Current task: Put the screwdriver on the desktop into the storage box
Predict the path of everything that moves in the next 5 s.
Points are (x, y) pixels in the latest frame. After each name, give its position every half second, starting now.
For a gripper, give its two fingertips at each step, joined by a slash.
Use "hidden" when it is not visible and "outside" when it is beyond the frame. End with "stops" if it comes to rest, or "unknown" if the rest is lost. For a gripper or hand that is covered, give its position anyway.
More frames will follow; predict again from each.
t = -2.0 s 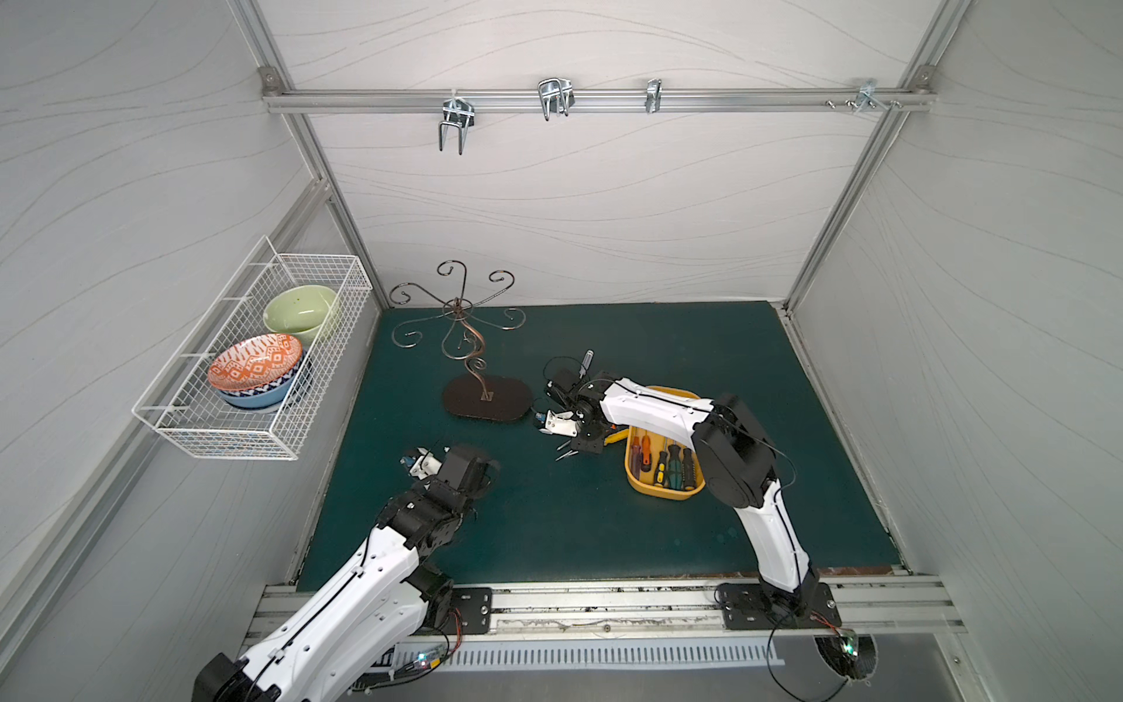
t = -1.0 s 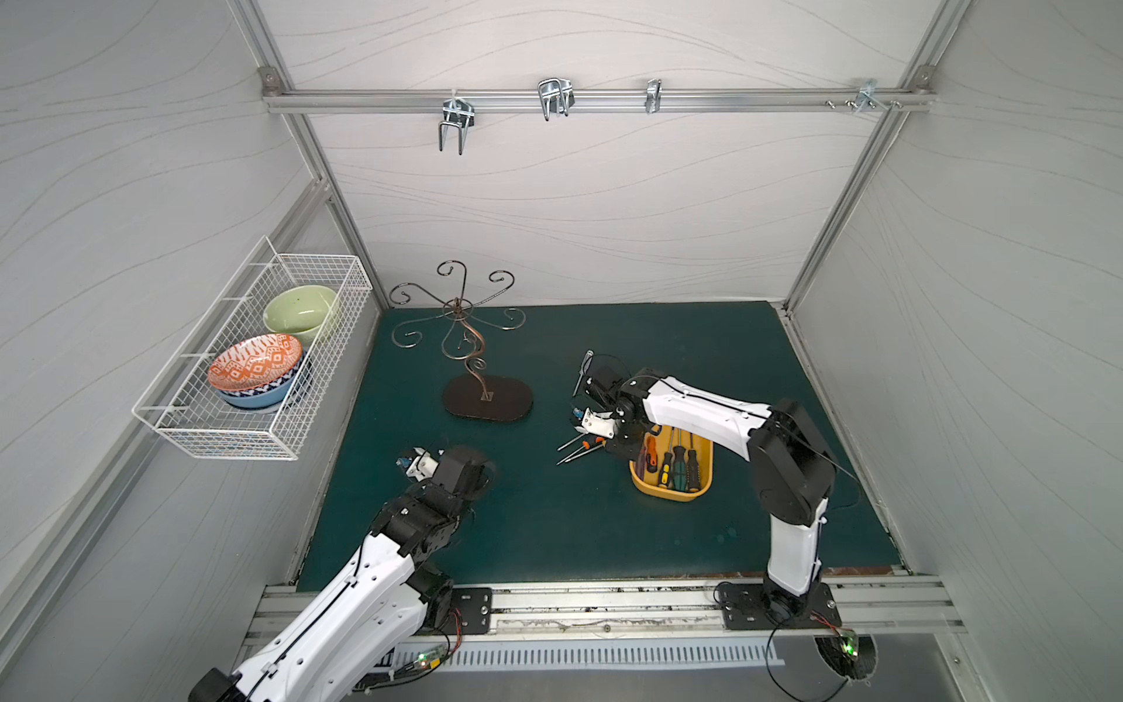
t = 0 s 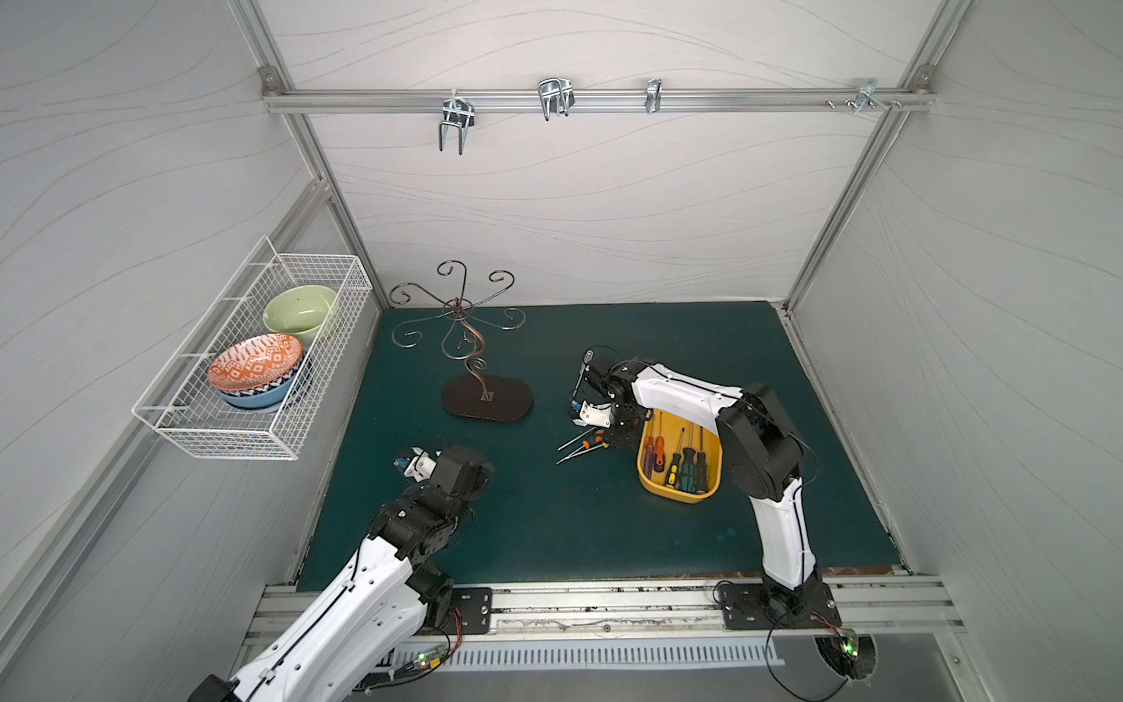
yellow-handled screwdriver: (605, 441) (595, 456) (596, 463) (600, 456) (641, 433) (675, 455) stops
right gripper: (619, 432)/(623, 444) (612, 455)/(611, 465) (614, 463)/(612, 473) (617, 461)/(615, 470) (647, 456)/(656, 455) (672, 456)/(683, 458) (665, 449)/(681, 457) (635, 423)/(653, 438) (609, 434)/(616, 450) stops

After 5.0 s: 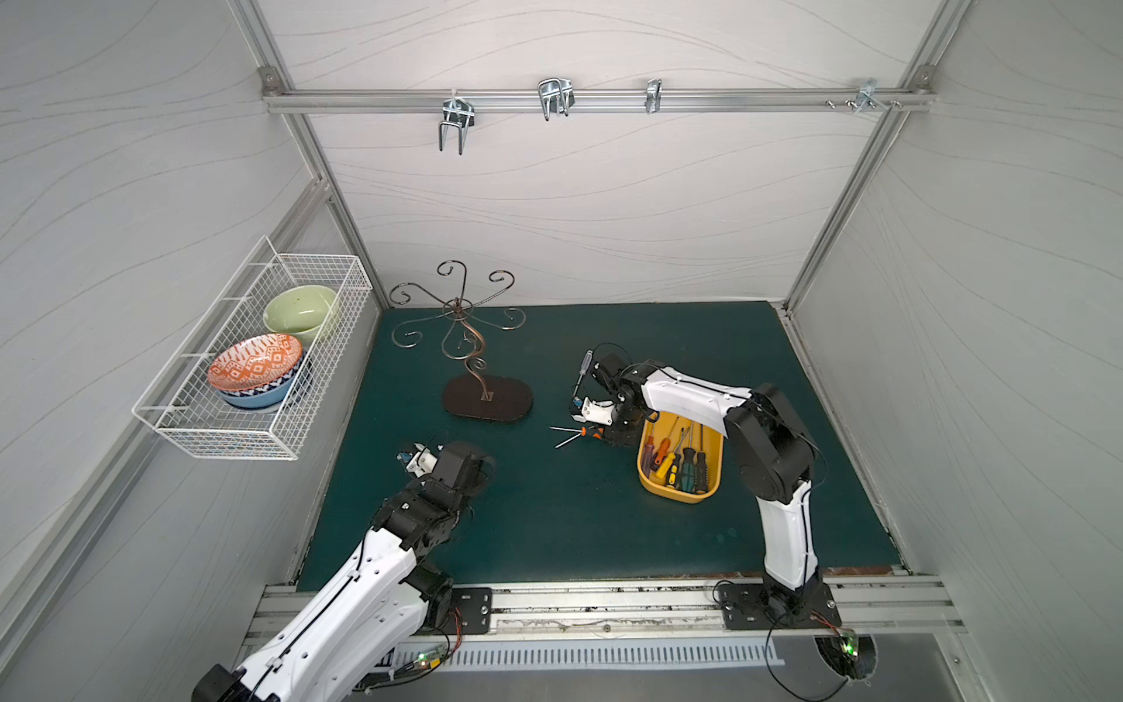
orange and black screwdriver: (584, 432) (581, 442) (583, 446) (588, 451) (625, 419) (668, 451) (679, 459) stops
left gripper: (484, 456)/(493, 469) (484, 456)/(493, 469) (484, 456)/(493, 469) (481, 458)/(490, 470) (481, 458)/(490, 470) (491, 462)/(497, 478) (523, 461)/(532, 475) (570, 440)/(585, 452) (588, 418)/(603, 432) stops
right gripper: (616, 432)/(616, 444) (602, 433)/(604, 444) (598, 442)/(598, 453) (605, 449)/(604, 460) (635, 442)/(644, 439) (667, 451)/(677, 452) (677, 449)/(691, 456) (701, 420)/(707, 440) (716, 425)/(717, 448) stops

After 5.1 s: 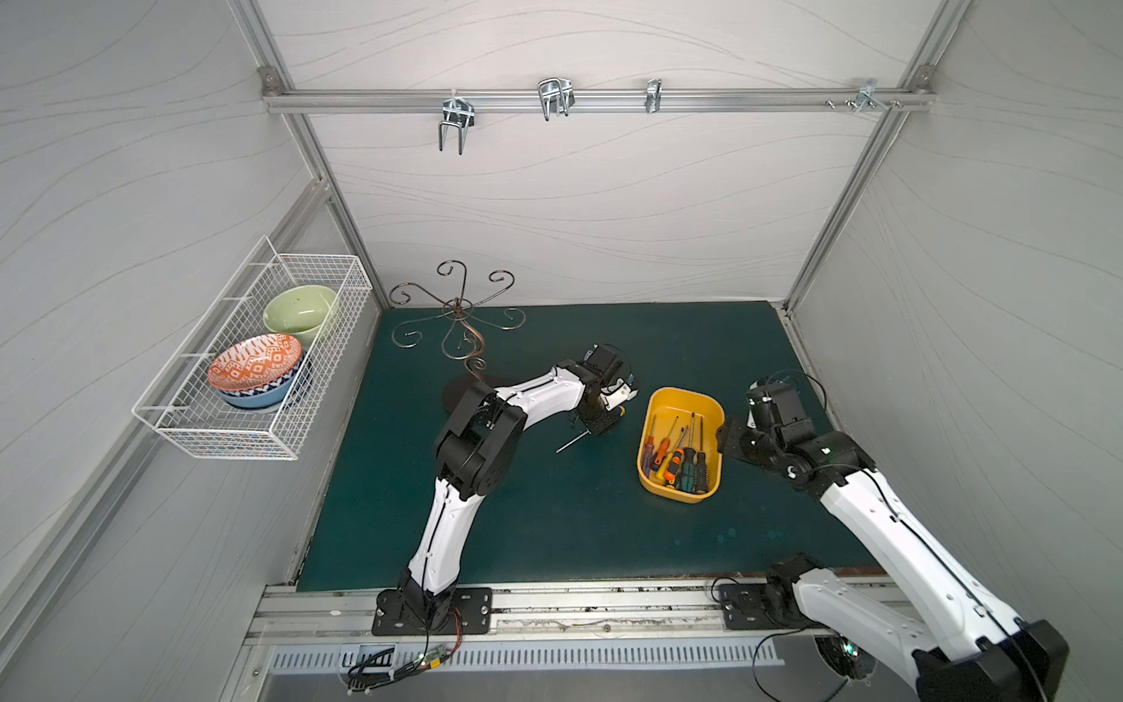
black screwdriver with yellow cap: (591, 428) (568, 466) (568, 481) (568, 481) (568, 481) (568, 480) (568, 479) (577, 470) (626, 428) (658, 439) (656, 439)
left gripper: (595, 425)/(602, 432) (572, 461)/(576, 471) (575, 474)/(575, 487) (564, 453)/(567, 469) (506, 438)/(513, 457) (474, 431)/(488, 453) (474, 437)/(491, 460) (471, 437)/(489, 460) (472, 438)/(490, 460) (490, 439)/(507, 460) (510, 429)/(524, 454)
right gripper: (721, 426)/(721, 449) (721, 425)/(721, 449) (720, 425)/(721, 450) (679, 431)/(695, 454) (618, 467)/(630, 484) (590, 472)/(592, 487) (588, 472)/(588, 486) (594, 472)/(597, 479) (628, 448)/(639, 446) (658, 442)/(668, 447) (656, 433)/(671, 443)

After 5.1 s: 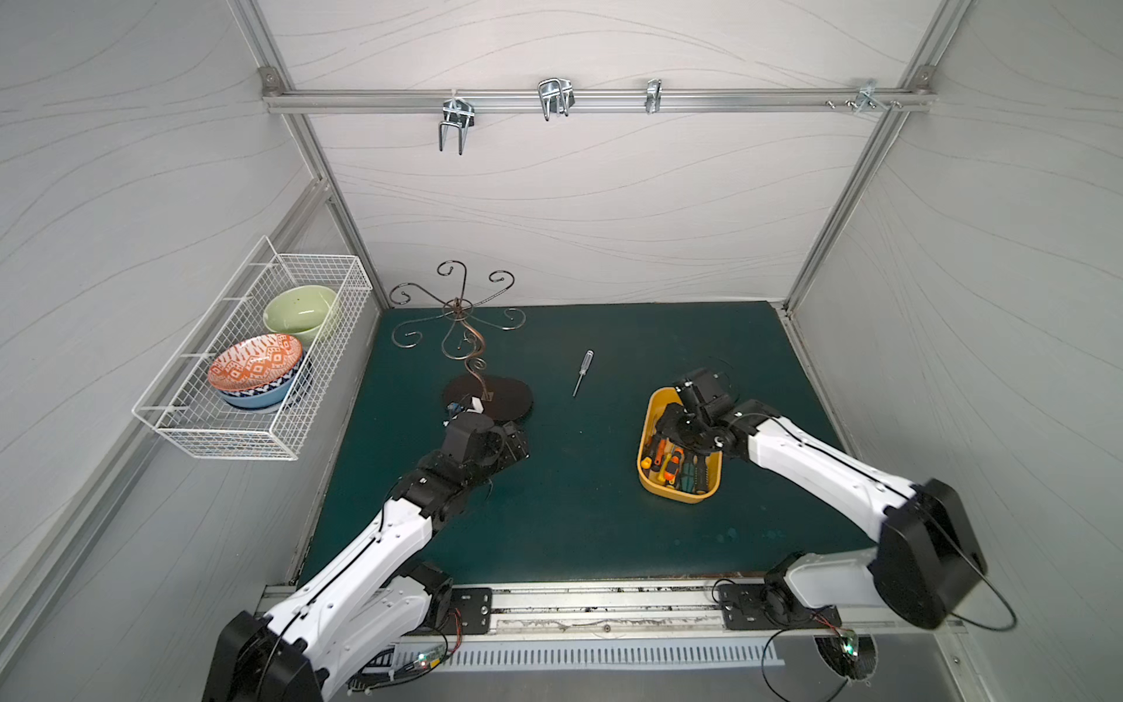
clear-handled screwdriver: (583, 372) (583, 372) (583, 372) (583, 372) (583, 372) (578, 379) (579, 419) (581, 457) (574, 467) stops
left gripper: (512, 428)/(526, 453) (565, 376)/(567, 404) (573, 373)/(583, 386) (572, 383)/(587, 387) (574, 385)/(586, 389) (569, 391)/(578, 395) (563, 428)/(570, 434) (560, 465)/(565, 476) (547, 463)/(550, 481) (514, 441)/(518, 466) (471, 445)/(487, 469)
right gripper: (656, 432)/(672, 442) (703, 415)/(710, 439) (715, 418)/(719, 442) (717, 417)/(720, 441) (718, 416)/(722, 441) (723, 415)/(726, 441) (728, 416)/(730, 442) (727, 419)/(728, 445) (698, 425)/(705, 449) (629, 442)/(643, 460) (597, 458)/(600, 471)

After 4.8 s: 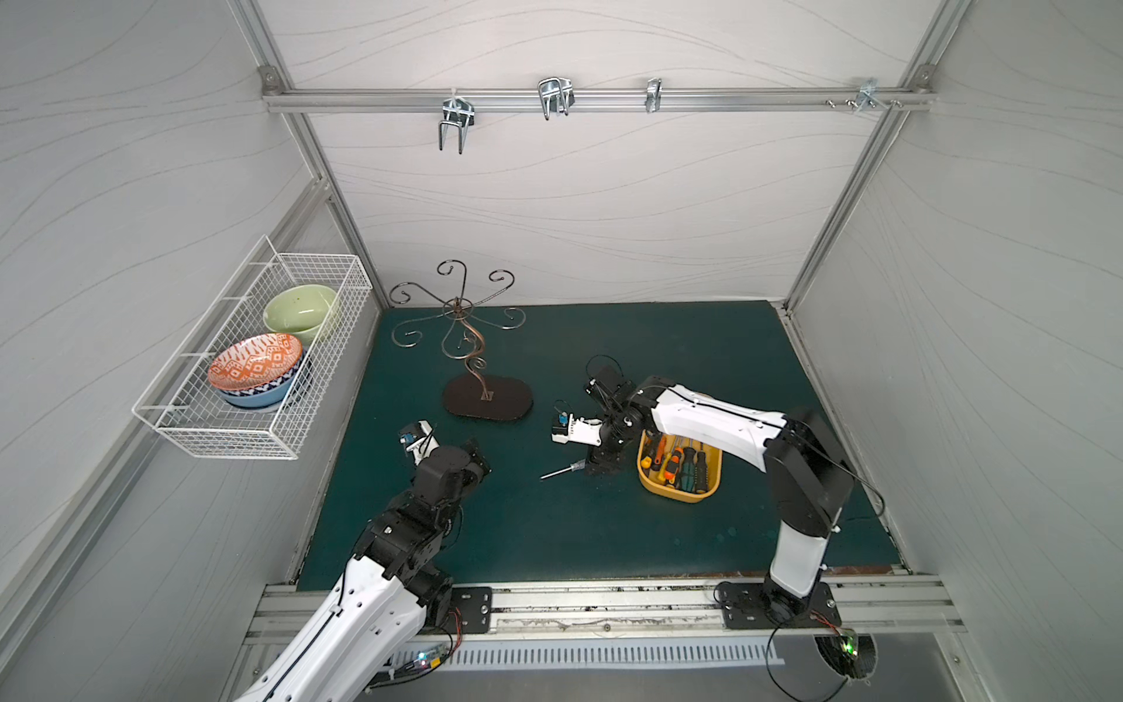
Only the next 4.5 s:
clear-handled screwdriver: (574, 467) (572, 470) (572, 466) (593, 447) (634, 429) (667, 456) stops
left gripper: (472, 444)/(488, 467) (469, 448)/(485, 473) (467, 449)/(483, 474) (464, 451)/(481, 475) (465, 452)/(482, 475) (469, 451)/(484, 474) (465, 449)/(484, 470) (449, 411)/(474, 418) stops
right gripper: (600, 456)/(604, 470) (591, 461)/(592, 473) (588, 462)/(588, 472) (602, 451)/(606, 456) (632, 439)/(643, 438) (658, 453)/(670, 458) (702, 402)/(709, 423) (753, 411)/(741, 433) (725, 402)/(719, 423) (714, 398)/(711, 419)

